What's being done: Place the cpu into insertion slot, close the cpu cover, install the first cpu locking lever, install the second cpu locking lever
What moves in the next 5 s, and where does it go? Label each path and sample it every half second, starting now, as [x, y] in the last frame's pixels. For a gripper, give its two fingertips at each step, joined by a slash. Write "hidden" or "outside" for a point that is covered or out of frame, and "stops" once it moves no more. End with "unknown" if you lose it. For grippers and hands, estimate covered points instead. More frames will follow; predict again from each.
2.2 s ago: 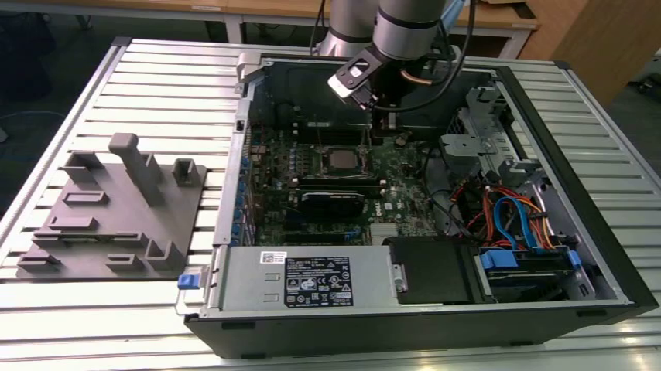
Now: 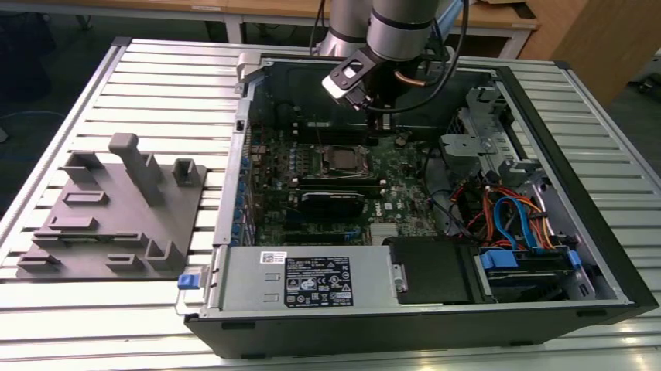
metal cpu locking lever: [362, 133] [362, 133] [362, 133] [362, 133] [361, 133] [360, 133] [359, 133] [356, 133] [352, 135] stops
gripper: [367, 160]/[367, 160] [367, 160]/[367, 160] [367, 160]/[367, 160] [367, 160]/[367, 160] [366, 160]/[366, 160] [364, 161]/[364, 161] [362, 161]/[362, 161] [357, 162]/[357, 162] [350, 162]/[350, 162] [345, 164]/[345, 164] [343, 165]/[343, 165]

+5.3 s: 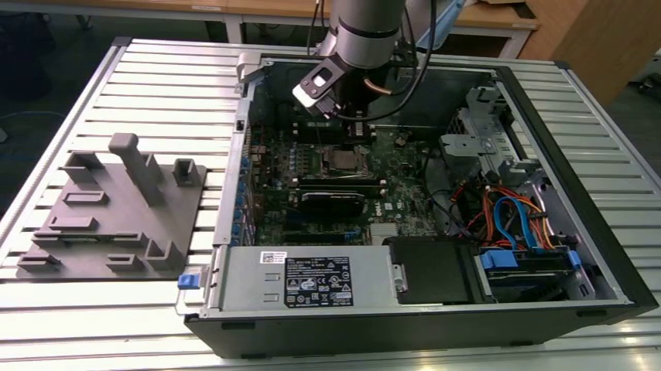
gripper: [343, 165]/[343, 165] [343, 165]/[343, 165] [343, 165]/[343, 165] [338, 166]/[338, 166] [333, 168]/[333, 168] [330, 171]/[330, 171] [329, 174]/[329, 174] [329, 176]/[329, 176] [329, 173]/[329, 173] [330, 172]/[330, 172] [335, 172]/[335, 172]

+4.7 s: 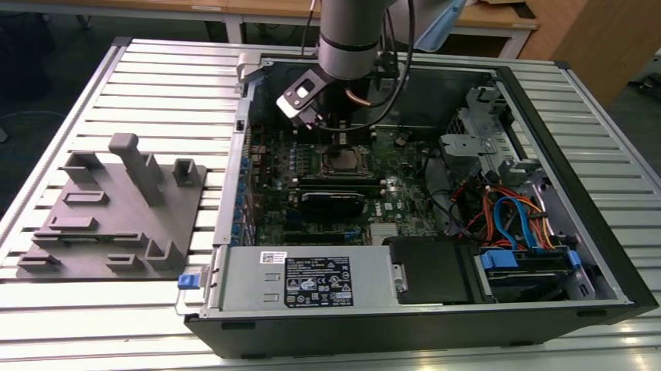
gripper: [331, 172]/[331, 172] [337, 172]/[337, 172] [340, 172]/[340, 172] [340, 172]/[340, 172] [340, 172]/[340, 172] [341, 170]/[341, 170] [341, 168]/[341, 168] [341, 166]/[341, 166] [342, 163]/[342, 163] stops

